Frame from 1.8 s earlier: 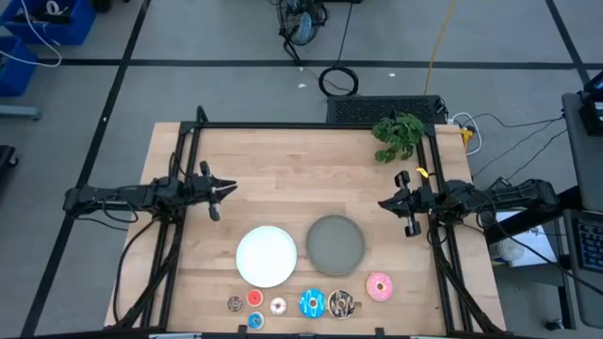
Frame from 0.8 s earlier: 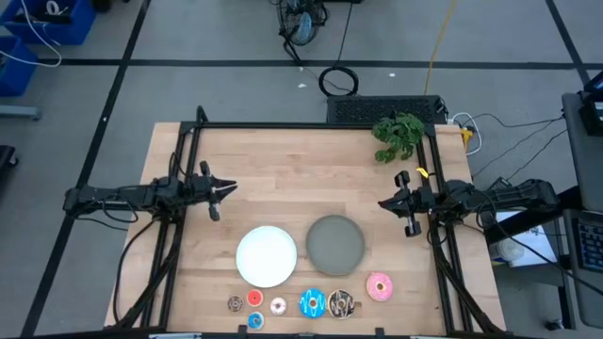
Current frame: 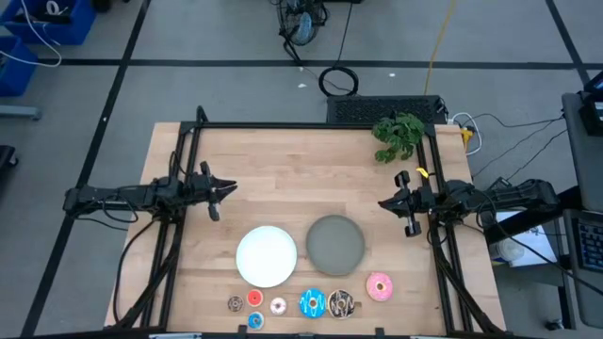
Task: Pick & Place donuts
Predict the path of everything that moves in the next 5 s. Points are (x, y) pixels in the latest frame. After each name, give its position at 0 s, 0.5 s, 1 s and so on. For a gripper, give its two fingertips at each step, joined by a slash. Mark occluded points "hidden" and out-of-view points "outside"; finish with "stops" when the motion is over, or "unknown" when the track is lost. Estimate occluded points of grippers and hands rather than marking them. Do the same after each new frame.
robot's left gripper: (237, 182)/(238, 185) (237, 181)/(238, 184) (237, 191)/(237, 195) (245, 203)/(246, 208) (219, 255)/(220, 259) (222, 282)/(222, 286) (235, 287)/(236, 297) (236, 289)/(239, 303) (236, 292)/(238, 305) (236, 292)/(238, 305) (236, 297)/(236, 302)

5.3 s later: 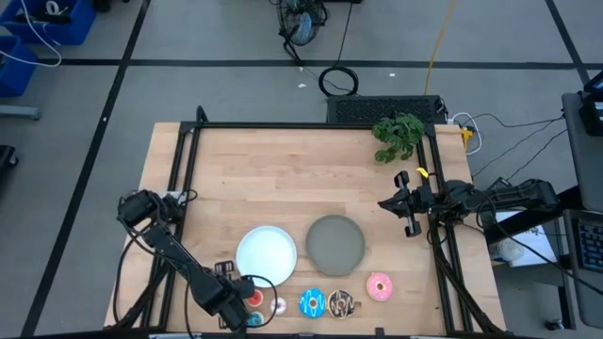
robot's left gripper: (232, 294)/(232, 295) (240, 277)/(240, 278) (267, 234)/(267, 235) (270, 233)/(270, 234) (267, 236)/(267, 241) (271, 230)/(271, 246) (258, 243)/(259, 259) (232, 243)/(232, 244) (246, 270)/(246, 270) (261, 295)/(261, 300) (259, 320)/(260, 326)

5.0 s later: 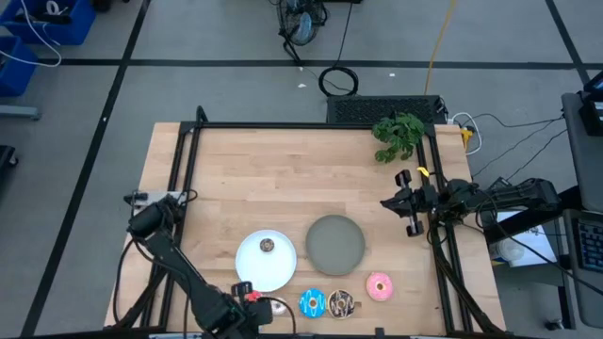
robot's left gripper: (259, 320)/(260, 326) (259, 329)/outside (259, 328)/outside (257, 327)/outside (258, 323)/outside (258, 322)/outside (256, 321)/(257, 337) (255, 327)/(255, 335) (253, 332)/(253, 333) (253, 317)/(253, 319) (247, 291)/(247, 292)

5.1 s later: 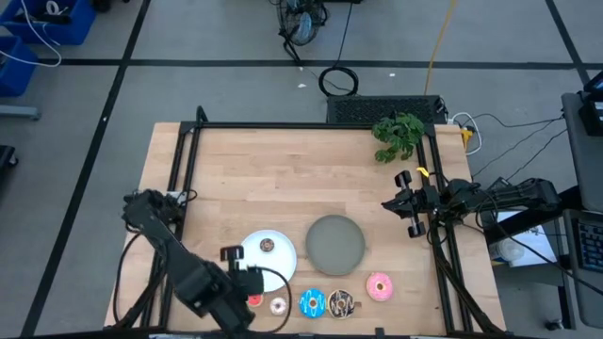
robot's left gripper: (249, 285)/(249, 286) (251, 256)/(251, 258) (257, 260)/(257, 262) (253, 265)/(253, 267) (256, 262)/(256, 272) (256, 259)/(257, 274) (253, 247)/(255, 261) (238, 266)/(238, 267) (246, 278)/(246, 279) (257, 296)/(257, 296) (258, 298)/(258, 298)

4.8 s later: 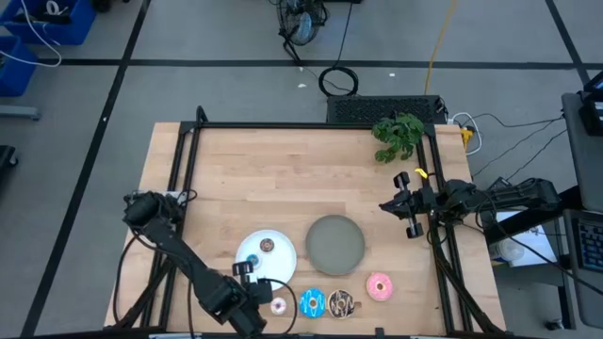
robot's left gripper: (258, 297)/(258, 297) (261, 302)/(261, 302) (265, 302)/(265, 314) (256, 300)/(256, 312) (253, 299)/(254, 310) (256, 298)/(257, 308) (256, 304)/(256, 305) (254, 306)/(254, 306) (260, 291)/(260, 292) (269, 274)/(269, 275) (289, 246)/(289, 247)

